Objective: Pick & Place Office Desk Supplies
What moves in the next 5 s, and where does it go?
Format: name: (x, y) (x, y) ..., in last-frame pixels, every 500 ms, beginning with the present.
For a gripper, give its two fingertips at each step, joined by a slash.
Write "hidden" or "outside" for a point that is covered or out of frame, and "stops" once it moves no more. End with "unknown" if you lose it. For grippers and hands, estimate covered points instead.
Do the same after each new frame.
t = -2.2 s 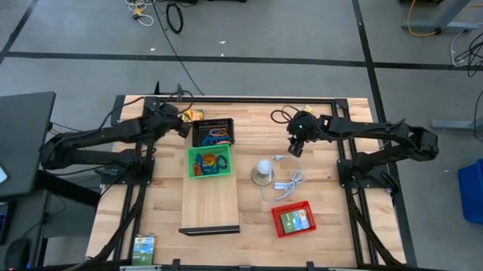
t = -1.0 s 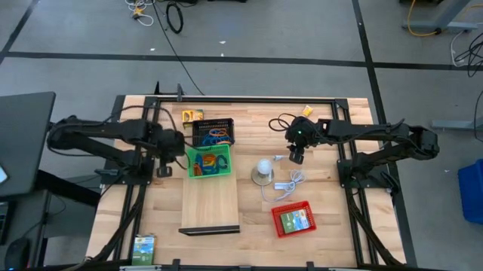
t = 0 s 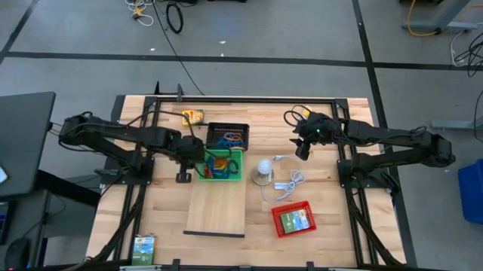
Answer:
wooden desk shelf: (220, 181) (226, 180) (232, 179) stops
green basket with clips: (220, 164) (228, 161) (236, 163) stops
black basket with rubber bands: (227, 137) (236, 135) (248, 135) stops
robot's left gripper: (197, 165)/(197, 165) (205, 159)/(205, 159) (212, 155)/(212, 155) (186, 124)/(186, 124) (188, 122)/(190, 128) (190, 115)/(192, 127) (185, 117)/(187, 128) (181, 119)/(181, 120) (182, 123)/(182, 124) (175, 120)/(176, 121) (184, 113)/(185, 114)

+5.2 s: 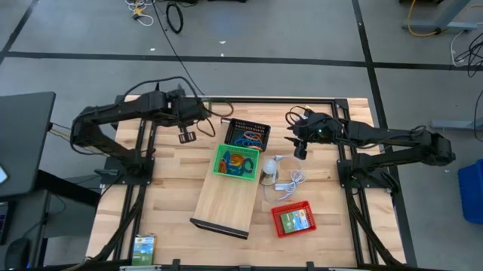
yellow crayon box: (199, 111) (212, 116) (230, 126) (239, 138) (242, 142) (244, 142) (246, 145) (247, 153) (252, 164) (268, 190) (285, 215)
robot's left gripper: (189, 115)/(190, 116) (201, 124)/(201, 125) (216, 131)/(215, 132) (225, 141)/(224, 143) (229, 147)/(229, 148) (230, 147)/(230, 148) (234, 148)/(233, 149) (236, 146)/(234, 155) (225, 159)/(221, 173) (205, 156)/(203, 168) (195, 149)/(195, 161)
robot's right gripper: (285, 138)/(287, 129) (279, 142)/(279, 133) (274, 142)/(275, 132) (267, 144)/(269, 135) (255, 150)/(256, 141) (248, 154)/(248, 146) (248, 151)/(248, 147) (251, 153)/(252, 150) (255, 174)/(255, 170) (277, 201)/(276, 195) (290, 218)/(290, 211)

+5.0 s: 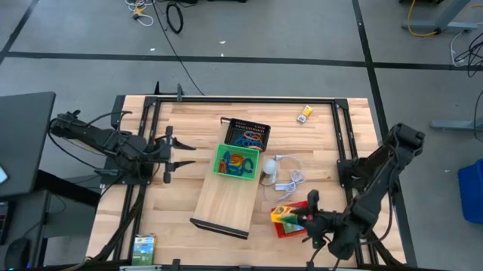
yellow crayon box: (285, 215) (289, 222) (290, 218) (291, 218) (293, 218) (294, 218) (294, 218) (294, 217) (294, 212) stops
robot's right gripper: (290, 218)/(290, 211) (295, 225)/(294, 220) (296, 221)/(294, 216) (297, 224)/(293, 212) (297, 231)/(294, 221) (295, 232)/(295, 230) (295, 234)/(295, 234) (301, 230)/(301, 230) (304, 218)/(304, 218) (306, 224)/(306, 224) (297, 225)/(297, 225)

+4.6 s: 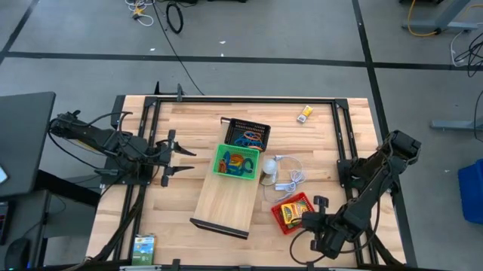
green and blue box: (143, 250) (143, 250) (143, 250) (143, 250) (143, 250) (143, 250) (143, 250) hidden hidden hidden (171, 203)
robot's left gripper: (196, 155)/(194, 167) (196, 156)/(194, 168) (196, 156)/(194, 168) (196, 156)/(194, 168) (193, 164)/(190, 176) (171, 196)/(167, 204) (157, 237)/(157, 237) (144, 251)/(144, 251) (147, 248)/(147, 248) (166, 227)/(166, 227) (170, 207)/(170, 208)
robot's right gripper: (305, 223)/(305, 223) (297, 224)/(297, 224) (299, 222)/(299, 222) (305, 215)/(305, 215) (291, 215)/(291, 215) (280, 210)/(280, 210) stops

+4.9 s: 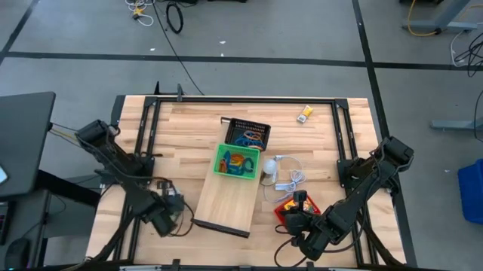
green and blue box: (171, 203) (171, 204) (171, 204) (174, 201) (172, 204) (170, 206) (168, 224) (171, 231) (171, 231) (184, 225) (189, 223)
robot's left gripper: (173, 204)/(173, 205) (169, 209)/(169, 217) (170, 207)/(170, 221) (175, 205)/(175, 210) (174, 204)/(174, 204) (170, 212)/(170, 212) (165, 237)/(165, 237) (165, 229)/(165, 233) (156, 232)/(156, 232) (179, 238)/(179, 238) (172, 230)/(172, 231)

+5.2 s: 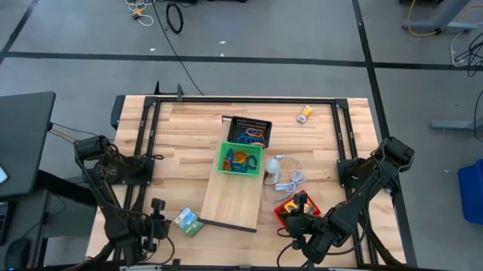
green and blue box: (189, 223) (189, 223) (191, 225) (193, 227) (195, 229) (196, 229) (197, 230) (197, 233) (195, 234) (188, 222) (175, 200)
robot's left gripper: (172, 221)/(172, 221) (179, 215)/(176, 226) (182, 214)/(179, 223) (181, 220)/(181, 220) (182, 226)/(182, 228) (187, 224)/(187, 234) (188, 219)/(190, 228) (188, 221)/(189, 229) (186, 229)/(186, 229) (178, 216)/(178, 216) (166, 193)/(166, 193)
robot's right gripper: (279, 215)/(279, 215) (279, 215)/(279, 215) (279, 215)/(279, 215) (279, 215)/(279, 215) (279, 215)/(279, 215) (282, 220)/(281, 219) (285, 225)/(285, 224) (286, 225)/(285, 224) (286, 225)/(286, 223) (285, 224)/(285, 222) (272, 208)/(272, 206)

